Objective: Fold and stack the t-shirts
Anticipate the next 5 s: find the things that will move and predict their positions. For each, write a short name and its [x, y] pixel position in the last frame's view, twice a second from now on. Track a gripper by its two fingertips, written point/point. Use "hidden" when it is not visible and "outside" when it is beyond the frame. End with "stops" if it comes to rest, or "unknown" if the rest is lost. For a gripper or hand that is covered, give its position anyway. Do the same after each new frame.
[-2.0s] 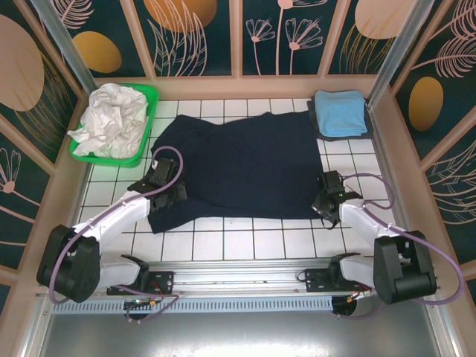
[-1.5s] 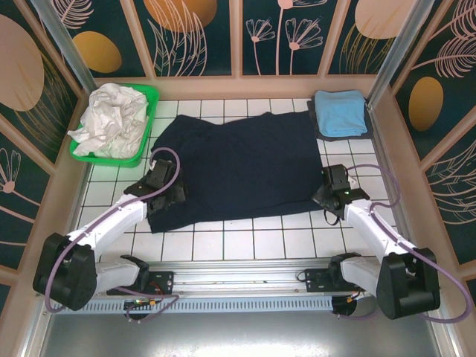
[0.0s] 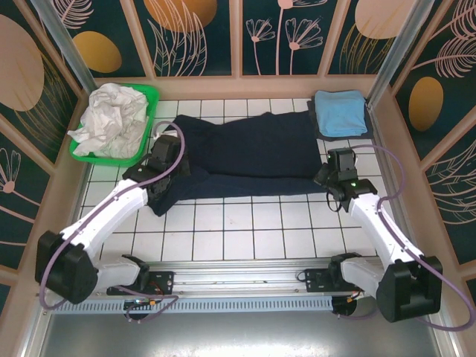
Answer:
robot's left gripper: [158, 153]/[158, 153] [169, 142]/[169, 142] [170, 139]/[174, 138] [164, 140]/[176, 138] [175, 148]/[176, 148] [156, 160]/[156, 160] [162, 181]/[162, 181] [167, 162]/[167, 162] [167, 155]/[167, 155] [161, 159]/[175, 156] [138, 167]/[161, 159]
robot's right gripper: [340, 178]/[341, 178] [335, 165]/[335, 165] [334, 169]/[335, 169] [332, 163]/[333, 163] [332, 165]/[332, 165] [333, 178]/[334, 178] [336, 191]/[336, 191] [337, 185]/[337, 185] [338, 179]/[338, 179] [333, 177]/[335, 178] [326, 181]/[330, 183]

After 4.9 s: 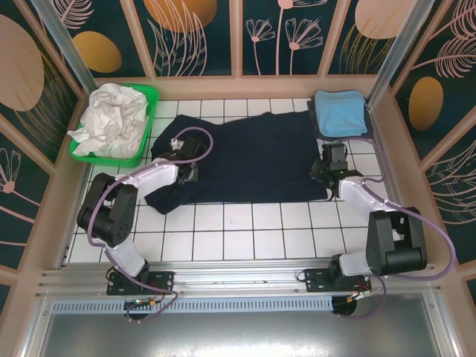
dark navy t-shirt: [236, 161] [236, 164] [242, 173] stops
robot's left gripper: [144, 165]/[168, 158] [138, 171]/[159, 162] [140, 192]/[157, 183] [171, 186]/[181, 181] [192, 188]/[203, 184] [197, 196]/[210, 191] [214, 191]/[231, 186] [173, 194]/[194, 184] [176, 199]/[184, 195] [171, 174]/[172, 174] [160, 162]/[160, 162]
robot's right gripper: [330, 172]/[336, 175] [333, 191]/[336, 194] [318, 179]/[323, 182] [286, 180]/[291, 182] [302, 187]/[307, 190] [307, 187]/[311, 189] stops

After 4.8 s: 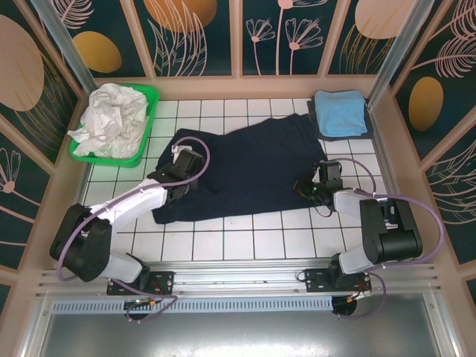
robot's left gripper: [163, 164]/[163, 164] [160, 159]/[166, 157] [146, 181]/[166, 171] [153, 197]/[158, 194] [145, 187]/[163, 178] [151, 199]/[157, 195] [140, 194]/[155, 183] [177, 162]/[187, 159] [169, 178]/[172, 176] [186, 160]/[201, 155] [181, 173]/[182, 173]
robot's right gripper: [309, 189]/[312, 192] [308, 189]/[311, 191] [301, 180]/[305, 182] [303, 188]/[308, 191] [310, 190]/[315, 193] [316, 193]/[321, 196] [320, 190]/[325, 194] [318, 187]/[323, 191] stops

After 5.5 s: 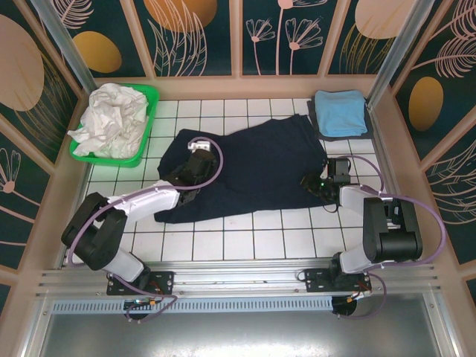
robot's left gripper: [185, 158]/[191, 156] [172, 164]/[192, 156] [151, 184]/[170, 172] [148, 186]/[169, 171] [145, 197]/[166, 182] [177, 156]/[192, 146] [197, 166]/[208, 161] [197, 165]/[203, 163] [201, 162]/[202, 162] [206, 152]/[210, 151] [182, 160]/[204, 150]
robot's right gripper: [316, 186]/[321, 190] [316, 187]/[321, 190] [329, 189]/[333, 193] [305, 187]/[310, 190] [325, 195]/[330, 200] [326, 194]/[331, 198] [328, 195]/[333, 199] [327, 195]/[332, 199] [328, 194]/[333, 198] [328, 194]/[333, 198] [317, 192]/[322, 196]

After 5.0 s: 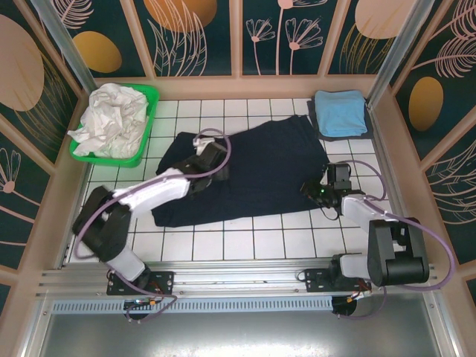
dark navy t-shirt: [241, 175] [238, 176] [237, 176] [237, 177] [237, 178] [237, 178] [237, 177] [237, 176] [236, 174] [235, 177] [235, 188]
robot's left gripper: [181, 160]/[203, 151] [151, 201]/[170, 186] [153, 187]/[173, 170] [144, 198]/[164, 181] [160, 134]/[180, 118] [147, 133]/[162, 123] [157, 129]/[160, 128] [159, 127]/[159, 126] [152, 109]/[152, 108] [145, 127]/[146, 127] [141, 168]/[141, 168]
robot's right gripper: [317, 192]/[322, 196] [336, 201]/[340, 206] [322, 185]/[328, 190] [335, 198]/[339, 203] [314, 133]/[324, 138] [307, 122]/[316, 124] [309, 121]/[318, 123] [313, 121]/[313, 121] [315, 120]/[315, 120] [320, 135]/[320, 135] [328, 163]/[328, 163]

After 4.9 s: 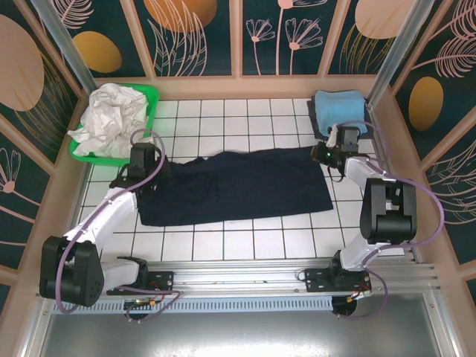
robot's left gripper: [140, 160]/[140, 160] [139, 178]/[139, 178] [133, 194]/[139, 187] [133, 185]/[145, 173] [147, 187]/[150, 184] [147, 183]/[148, 181] [142, 181]/[152, 173] [149, 165]/[159, 159] [134, 170]/[147, 163] [138, 170]/[142, 168] [137, 161]/[137, 160]
robot's right gripper: [326, 156]/[327, 156] [333, 174]/[333, 174] [334, 183]/[335, 184] [334, 172]/[341, 178] [320, 191]/[327, 195] [335, 195]/[341, 200] [315, 175]/[321, 179] [311, 179]/[318, 184] stops

